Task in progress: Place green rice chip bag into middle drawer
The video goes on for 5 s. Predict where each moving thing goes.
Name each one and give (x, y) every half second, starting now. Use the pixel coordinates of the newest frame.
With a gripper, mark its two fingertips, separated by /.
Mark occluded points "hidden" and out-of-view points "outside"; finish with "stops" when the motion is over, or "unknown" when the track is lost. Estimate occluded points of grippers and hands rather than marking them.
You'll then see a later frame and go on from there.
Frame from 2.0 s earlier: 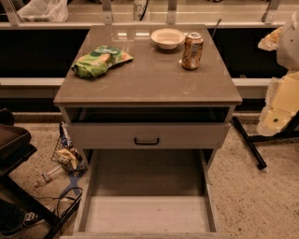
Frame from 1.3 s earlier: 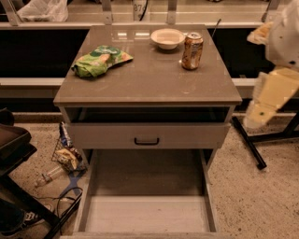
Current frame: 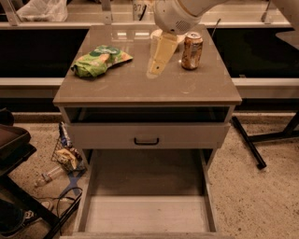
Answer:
green rice chip bag: (100, 61) (100, 61) (100, 61) (100, 61) (100, 61) (100, 60) (100, 58) (99, 56) (102, 54) (106, 51) (118, 41)
robot gripper: (151, 76)/(142, 0) (139, 77)/(125, 5) (121, 78)/(107, 15) (110, 78)/(94, 24) (104, 78)/(89, 30) (98, 76)/(86, 40) (94, 69)/(87, 50) (92, 65)/(86, 51) (94, 60)/(89, 47) (98, 54)/(93, 41) (109, 42)/(105, 28)

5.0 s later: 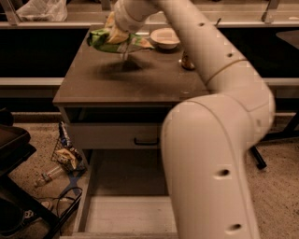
green rice chip bag: (118, 41) (124, 35) (120, 25) (106, 42) (128, 98) (170, 148) (191, 172) (182, 173) (174, 176) (168, 181) (163, 183)
robot gripper: (109, 42)/(105, 28) (116, 33)/(114, 19) (112, 22)/(114, 6) (101, 40)/(104, 22) (125, 96)/(130, 79) (166, 143)/(171, 129) (187, 166)/(192, 154) (178, 167)/(183, 155) (171, 172)/(175, 161) (165, 179)/(167, 168) (159, 182)/(162, 170)

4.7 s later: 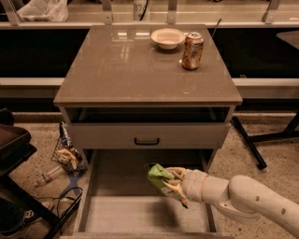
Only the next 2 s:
green rice chip bag: (166, 183) (161, 183) (156, 183) (156, 184) (156, 186)
robot gripper: (163, 181)/(165, 170) (158, 182)/(160, 170) (153, 183)/(156, 171) (152, 184)/(155, 171) (150, 185)/(154, 172)

